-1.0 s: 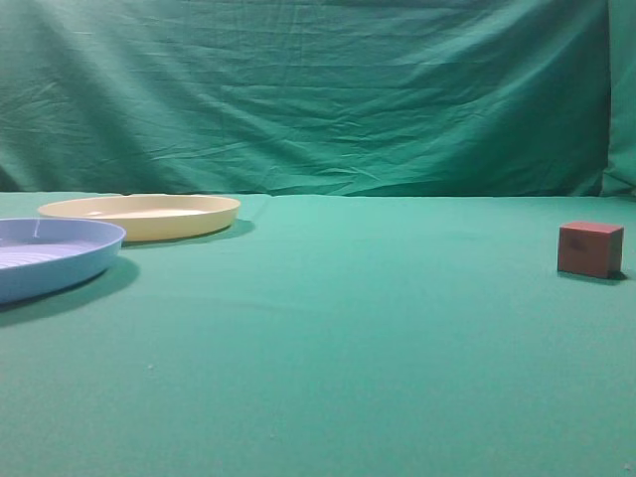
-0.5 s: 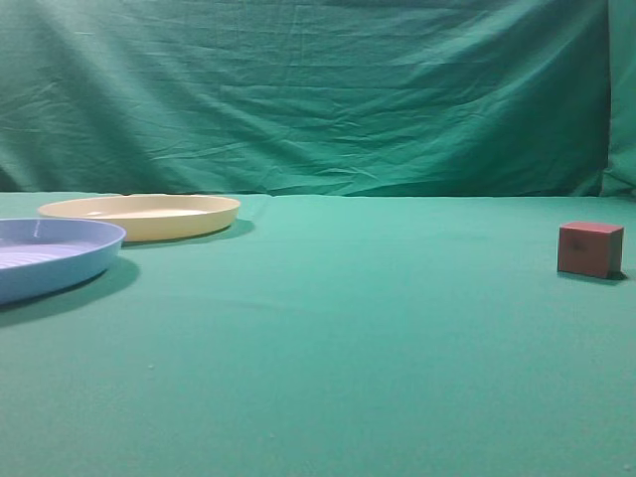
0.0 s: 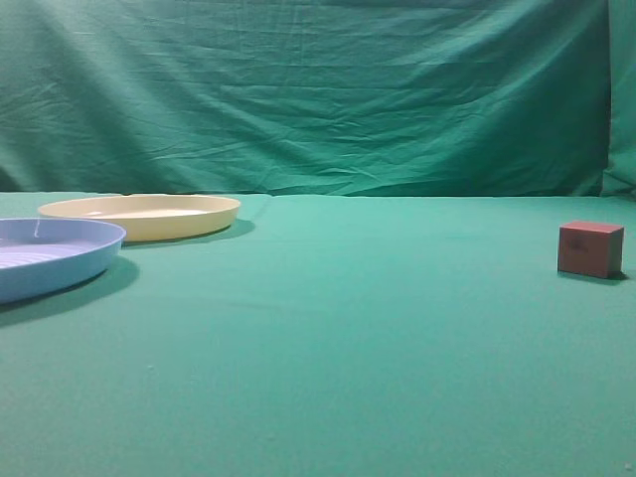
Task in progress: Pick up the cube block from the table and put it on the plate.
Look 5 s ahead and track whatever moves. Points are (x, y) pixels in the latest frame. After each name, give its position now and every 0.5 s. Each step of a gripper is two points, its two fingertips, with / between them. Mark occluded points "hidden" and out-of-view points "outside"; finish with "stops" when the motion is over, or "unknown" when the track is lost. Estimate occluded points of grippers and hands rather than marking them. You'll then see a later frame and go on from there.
red-brown cube block: (590, 249) (590, 249) (590, 249) (590, 249) (587, 248) (574, 242) (467, 165) (275, 118) (164, 187) (152, 209) (152, 209)
robot's right gripper: outside outside outside outside (608, 152)/outside (554, 253)/(623, 240) (491, 153)/(515, 150) (240, 111)/(261, 109) (151, 194)/(193, 187) (189, 99)/(231, 94) outside

